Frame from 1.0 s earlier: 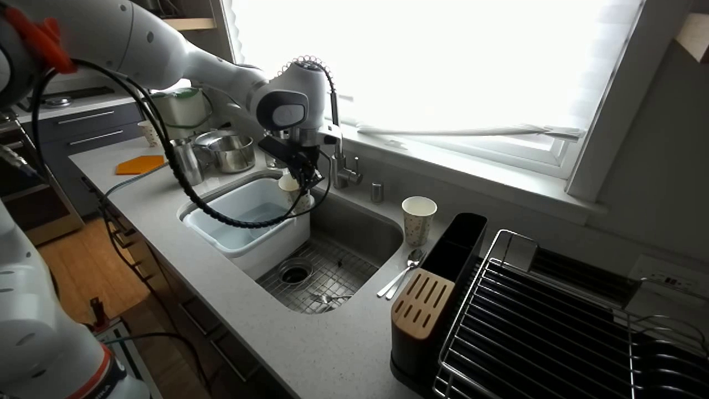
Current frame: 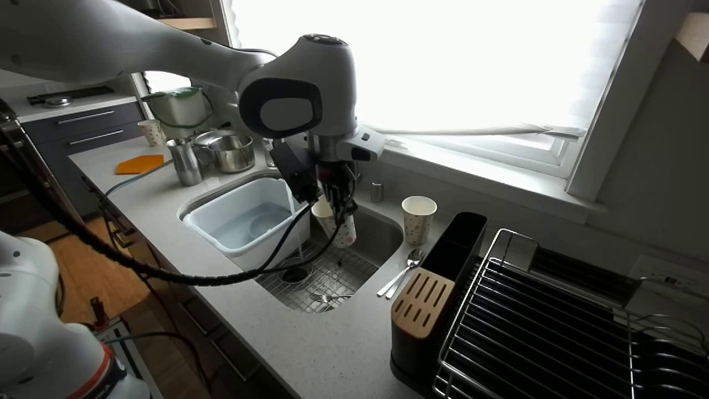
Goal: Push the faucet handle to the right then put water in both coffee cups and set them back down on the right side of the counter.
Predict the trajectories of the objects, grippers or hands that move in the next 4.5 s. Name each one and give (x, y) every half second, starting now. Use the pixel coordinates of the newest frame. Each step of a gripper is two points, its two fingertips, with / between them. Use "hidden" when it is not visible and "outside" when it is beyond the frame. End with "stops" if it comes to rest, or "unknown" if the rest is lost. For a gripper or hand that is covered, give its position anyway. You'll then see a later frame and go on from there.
patterned paper coffee cup: (335, 222) (353, 243) (354, 259) (348, 285) (349, 299) stops
gripper: (340, 226)/(339, 225) (353, 252)/(353, 251) (351, 269)/(351, 268) (342, 294)/(343, 292) (344, 309)/(344, 307) (349, 318)/(353, 292) (352, 275)/(352, 238) (331, 194)/(316, 172) (311, 160)/(286, 149) (299, 151)/(270, 144)

